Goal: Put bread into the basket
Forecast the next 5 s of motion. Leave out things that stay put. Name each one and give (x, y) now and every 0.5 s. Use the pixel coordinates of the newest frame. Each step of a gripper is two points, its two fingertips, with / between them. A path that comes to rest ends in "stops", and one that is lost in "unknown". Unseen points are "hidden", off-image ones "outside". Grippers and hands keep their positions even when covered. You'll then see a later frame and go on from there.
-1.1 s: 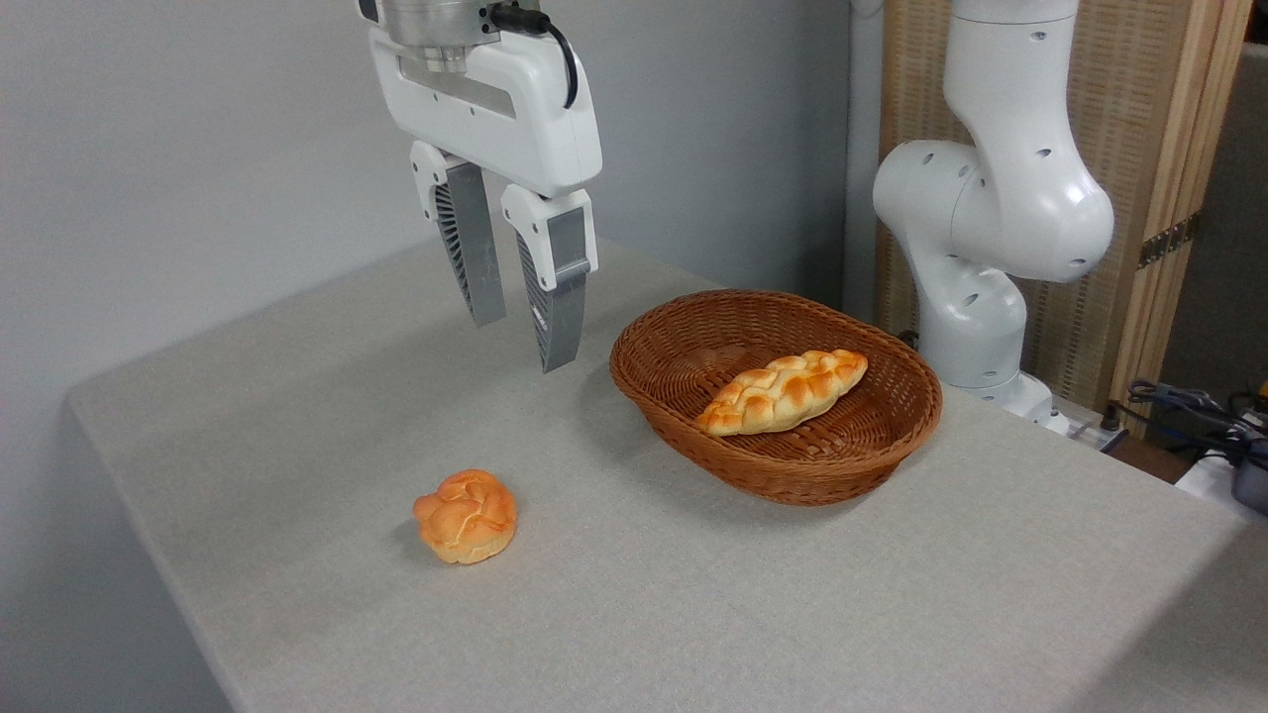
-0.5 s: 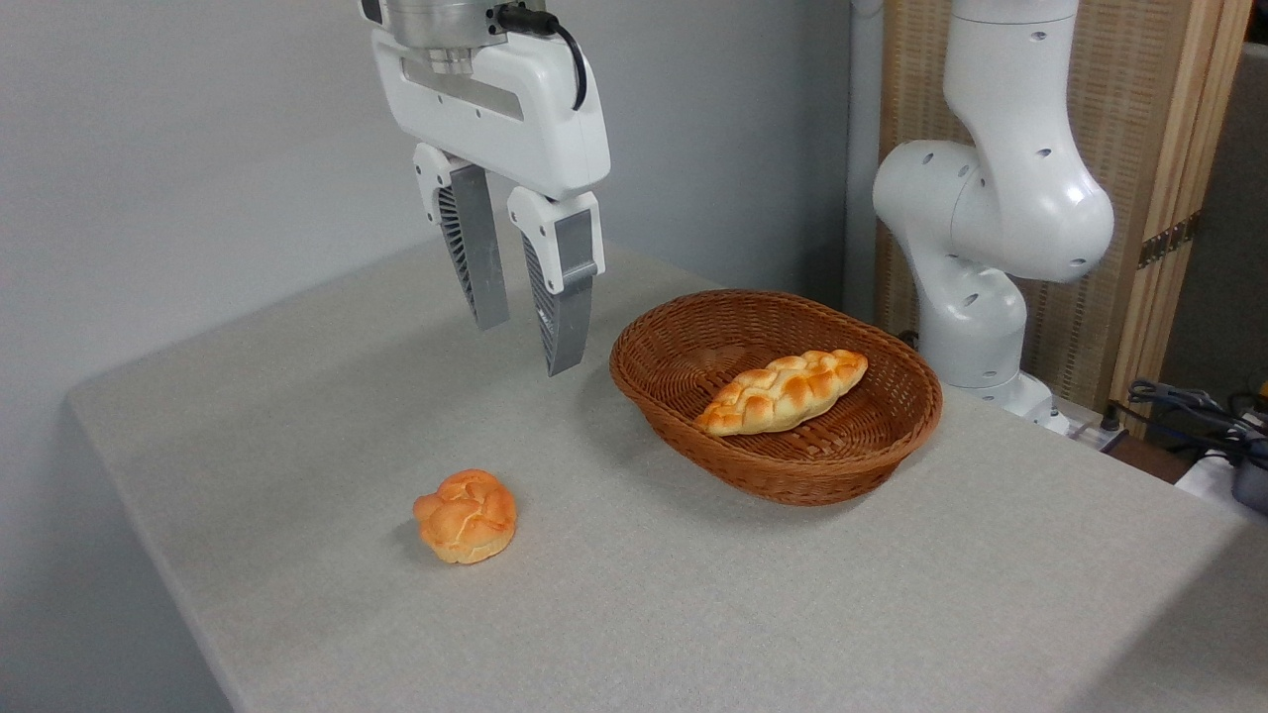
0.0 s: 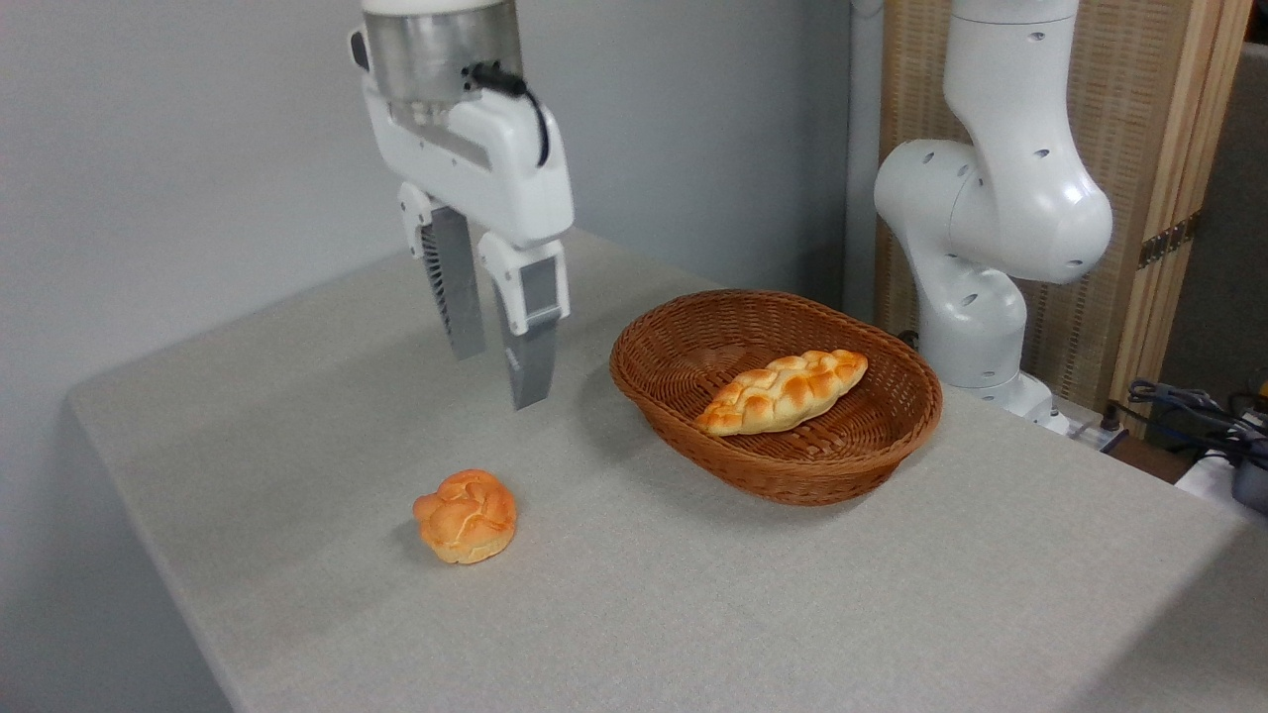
round orange bread bun: (466, 517) (466, 517) (466, 517) (466, 517) (482, 500) (538, 443) (594, 386) (689, 327) (721, 363) stops
robot gripper: (470, 353)/(531, 402) (443, 407)/(481, 460) (445, 442)/(475, 487) (451, 476)/(474, 510) (472, 481)/(489, 507) (526, 420)/(543, 442) (580, 359)/(596, 376) (675, 309)/(687, 321) (710, 345)/(717, 363) (707, 343)/(715, 372) (664, 330)/(686, 382)

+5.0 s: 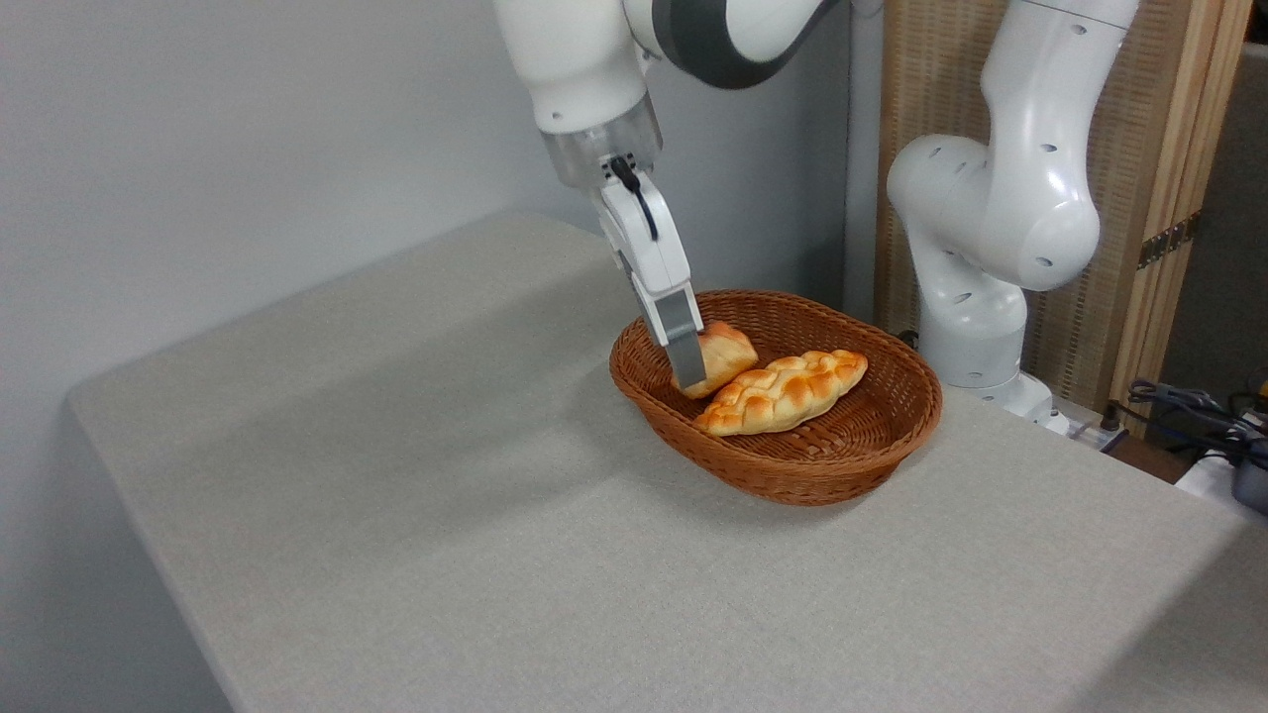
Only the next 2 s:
robot gripper: (674, 333)/(691, 384) (583, 301)/(637, 359) (549, 303)/(610, 360) (530, 313)/(590, 367) (515, 321)/(575, 372)

